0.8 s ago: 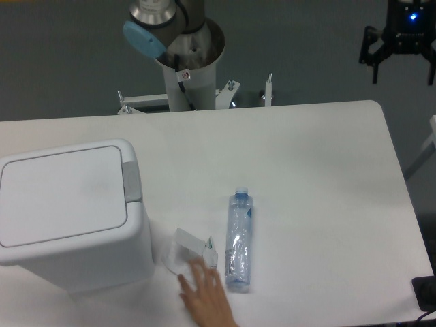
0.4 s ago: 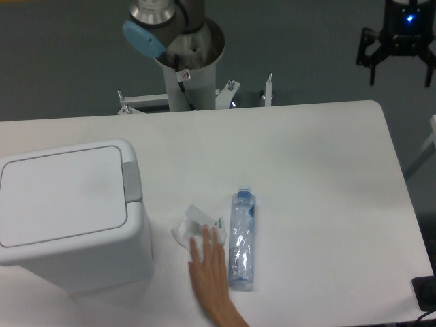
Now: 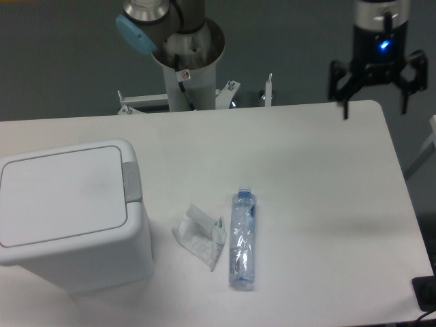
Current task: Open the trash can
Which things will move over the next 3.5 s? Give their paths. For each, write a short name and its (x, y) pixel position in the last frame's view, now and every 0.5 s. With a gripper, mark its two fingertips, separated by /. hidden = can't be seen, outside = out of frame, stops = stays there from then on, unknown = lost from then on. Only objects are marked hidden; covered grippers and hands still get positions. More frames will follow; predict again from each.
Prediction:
white trash can lid: (63, 196) (63, 196) (63, 196) (63, 196) (63, 196) (63, 196) (44, 196) (11, 197)
gripper: (405, 108)/(351, 113) (296, 158)/(247, 167) (209, 175)/(160, 177) (187, 177)/(137, 178) (183, 180)/(135, 181) (183, 181)/(135, 182) (183, 183)/(134, 184) (188, 179)/(136, 178)

